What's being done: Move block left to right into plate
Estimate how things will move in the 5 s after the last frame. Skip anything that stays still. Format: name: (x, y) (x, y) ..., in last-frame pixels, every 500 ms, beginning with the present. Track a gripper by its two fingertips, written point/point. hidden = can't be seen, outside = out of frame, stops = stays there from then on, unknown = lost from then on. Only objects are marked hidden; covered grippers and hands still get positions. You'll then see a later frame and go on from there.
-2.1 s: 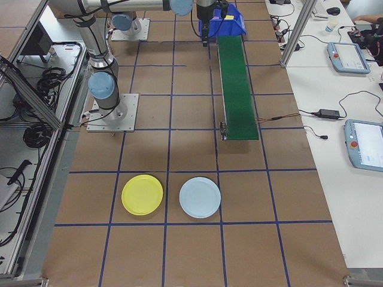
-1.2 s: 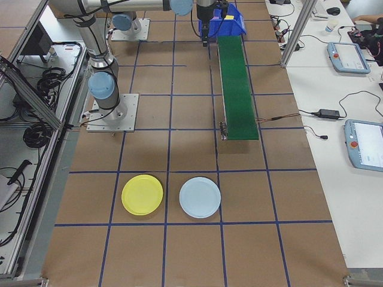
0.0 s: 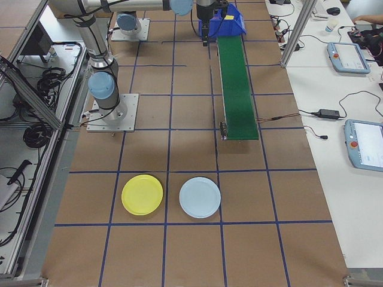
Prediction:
purple block: hidden hidden hidden hidden hidden hidden hidden (230, 26) (230, 37) (230, 40) (231, 43)
robot's left gripper: (216, 6)/(217, 13) (218, 12)/(217, 19) (217, 17)/(216, 24) (214, 24)/(213, 28) (219, 15)/(218, 19) outside/(224, 3) (226, 15)/(225, 18) (230, 27)/(228, 32) (229, 29)/(228, 35) (232, 16)/(231, 23) (233, 5)/(232, 13)

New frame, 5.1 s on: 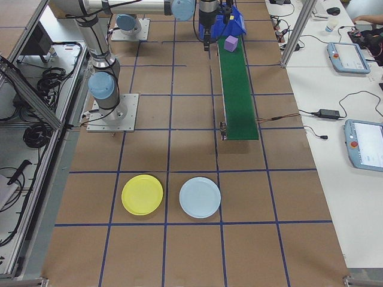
purple block: (231, 44) hidden hidden hidden hidden (234, 59) hidden hidden hidden hidden hidden
yellow block: (229, 19) hidden hidden (230, 18) (235, 14) (237, 15) (235, 25) (233, 35) (232, 42) (232, 45) (233, 48)
robot's left gripper: (233, 5)/(232, 13) (232, 12)/(229, 20) (231, 20)/(229, 24) (235, 15)/(234, 18) outside/(241, 2) (240, 13)/(239, 15) (234, 24)/(233, 30) (233, 20)/(233, 27) outside/(222, 7) outside outside
robot's right gripper: (209, 40)/(208, 52) (222, 60)/(220, 74) (231, 80)/(229, 95) (235, 92)/(235, 108) (237, 92)/(236, 108) stops

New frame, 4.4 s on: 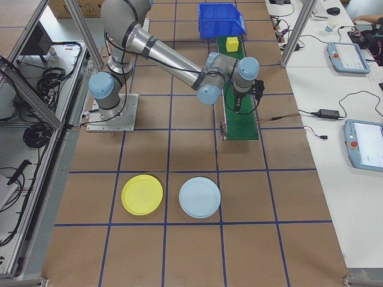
purple block: hidden hidden hidden (235, 88) (236, 93) (237, 97) (238, 102) (239, 106) (240, 108) (240, 110) (238, 123)
yellow block: (232, 44) (233, 47) (233, 50) (234, 53) (234, 57) (235, 60) (235, 64) (236, 66) hidden hidden hidden
robot's right gripper: (238, 93)/(236, 109) (238, 93)/(236, 109) (238, 93)/(236, 109) (239, 93)/(236, 108) (239, 93)/(236, 109) (240, 94)/(237, 109) (244, 96)/(241, 111) (245, 97)/(242, 113) (244, 101)/(241, 113) (240, 108)/(239, 113) (239, 117)/(239, 122)

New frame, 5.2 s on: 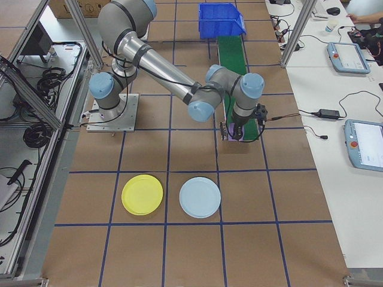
purple block: (236, 132) (220, 160) (205, 187) (200, 193) stops
yellow block: hidden hidden (239, 93) (240, 97) (241, 101) (241, 106) (242, 111) (242, 115) (243, 118) (243, 120) (240, 124)
robot's left gripper: outside outside/(205, 1) outside outside outside outside stops
robot's right gripper: (234, 132)/(234, 138) (207, 169)/(208, 176) (200, 182)/(202, 202) (200, 182)/(201, 202) (214, 157)/(215, 177) (237, 123)/(239, 141) (243, 108)/(246, 125) (246, 105)/(248, 122) (241, 112)/(243, 126) (240, 120)/(241, 127) (239, 122)/(240, 128)

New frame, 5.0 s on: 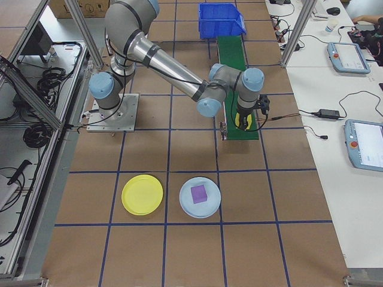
yellow block: (243, 121) (208, 148) (174, 174) (154, 187) (148, 186) (142, 185) stops
robot's right gripper: (240, 121)/(241, 127) (215, 143)/(216, 150) (166, 176)/(166, 186) (144, 182)/(141, 199) (143, 180)/(139, 201) (153, 178)/(151, 199) (186, 134)/(185, 154) (205, 73)/(203, 88) (206, 42)/(202, 54) (207, 38)/(203, 50) (207, 38)/(203, 50)

